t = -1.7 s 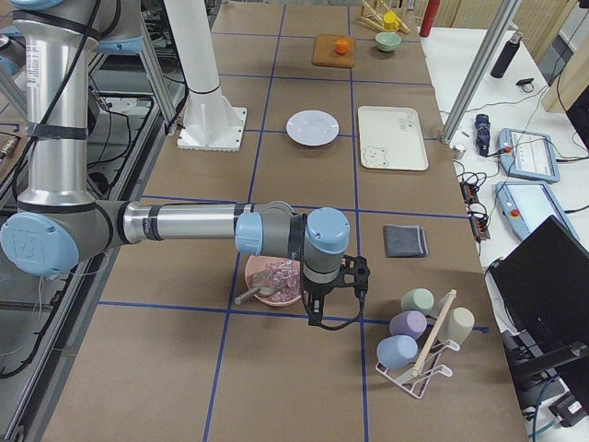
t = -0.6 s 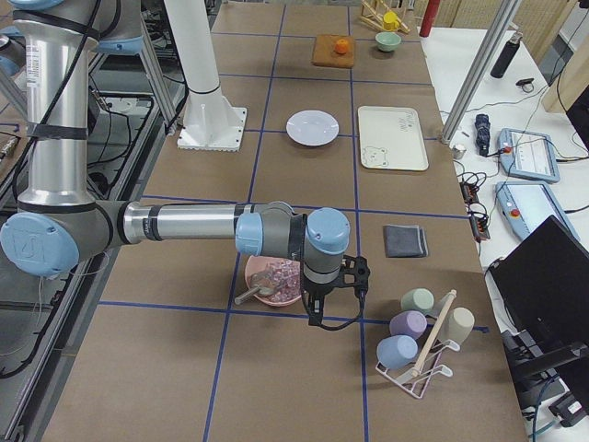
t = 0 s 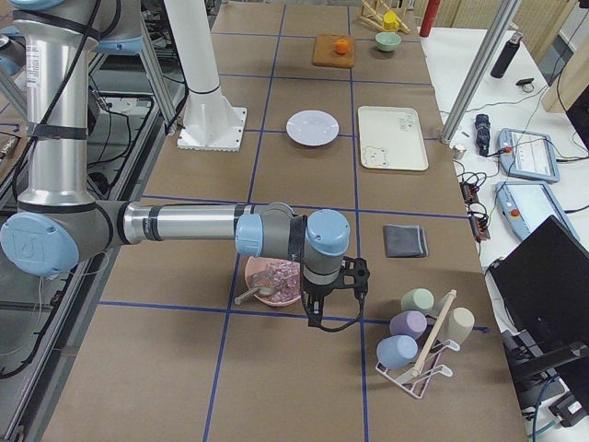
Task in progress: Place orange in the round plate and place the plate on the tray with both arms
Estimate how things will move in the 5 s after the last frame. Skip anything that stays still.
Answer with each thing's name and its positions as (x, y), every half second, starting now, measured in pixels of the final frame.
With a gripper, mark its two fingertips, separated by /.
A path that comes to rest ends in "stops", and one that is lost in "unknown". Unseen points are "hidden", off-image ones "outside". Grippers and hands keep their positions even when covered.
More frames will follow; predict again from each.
orange: (341, 46) (341, 46) (341, 46) (341, 46) (341, 46) (341, 46) (341, 46) (341, 46) (347, 45) (354, 43) (344, 66)
robot's left gripper: outside/(332, 3) outside/(332, 3) (339, 1)/(337, 8) (339, 21)/(338, 28) (340, 36)/(339, 43) (340, 39)/(340, 48) (341, 43)/(340, 52) (341, 44)/(340, 53) (342, 46)/(341, 53) (352, 43)/(352, 50) (342, 69)/(345, 77)
robot's right gripper: (315, 288)/(313, 321) (315, 286)/(314, 319) (321, 280)/(322, 312) (324, 281)/(325, 313) (324, 282)/(324, 314) (323, 282)/(324, 315) (323, 282)/(324, 315) (322, 284)/(323, 316) (322, 284)/(323, 316) (321, 281)/(322, 313) (318, 280)/(319, 312)

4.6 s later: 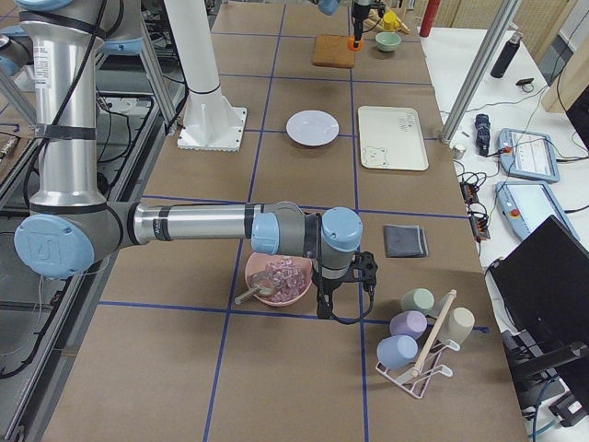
orange: (355, 43) (342, 70) (328, 96) (316, 119) (314, 122) (312, 125) (312, 125) (312, 125) hidden hidden hidden
robot's left gripper: (353, 44)/(354, 51) (338, 75)/(341, 83) (322, 108)/(325, 117) (315, 119)/(317, 128) (311, 123)/(313, 132) (315, 115)/(317, 126) (339, 83)/(344, 92) (363, 46)/(366, 56) (367, 32)/(367, 44) stops
robot's right gripper: (320, 281)/(321, 313) (318, 280)/(319, 313) (319, 279)/(319, 311) (320, 278)/(320, 310) (321, 277)/(321, 309) (337, 254)/(339, 285) (355, 176)/(355, 202) (353, 141)/(349, 165) (342, 133)/(337, 155) (331, 127)/(326, 149) (324, 124)/(319, 145)

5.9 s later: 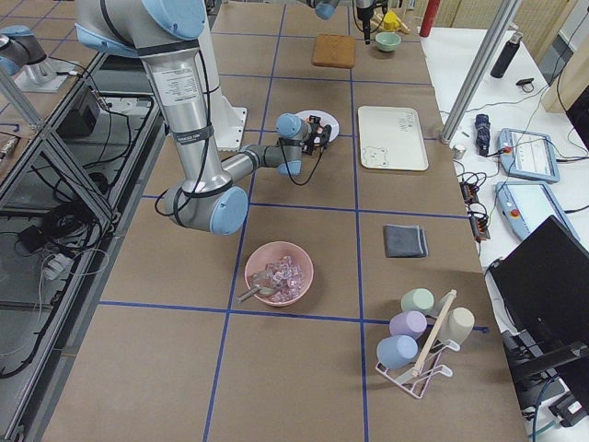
orange: (312, 125) (313, 125) (314, 124) (314, 123) (319, 115) (326, 105) (341, 97) (376, 100) (402, 123) (400, 125) (397, 127)
white round plate: (312, 128) (312, 128) (312, 128) (313, 126) (317, 118) (322, 108) (336, 100) (372, 102) (399, 125) (395, 128) (391, 130)
robot's right gripper: (320, 128)/(315, 149) (319, 129)/(314, 150) (315, 125)/(310, 145) (315, 124)/(309, 144) (316, 123)/(310, 142) (316, 122)/(315, 126) (327, 105)/(326, 108) (369, 112)/(368, 114) (390, 130)/(388, 132) (385, 134)/(382, 138) (381, 127)/(373, 143)

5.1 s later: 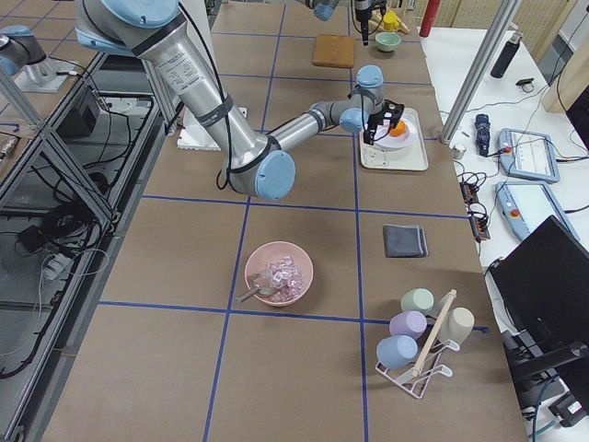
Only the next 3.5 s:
robot's left gripper: (364, 35)/(365, 47) (362, 28)/(361, 39) (353, 8)/(350, 18) outside/(336, 4) outside/(328, 4) stops
robot's right gripper: (380, 128)/(372, 146) (378, 161)/(377, 179) (366, 228)/(377, 252) (330, 285)/(337, 317) (328, 292)/(332, 324) (333, 287)/(336, 318) stops

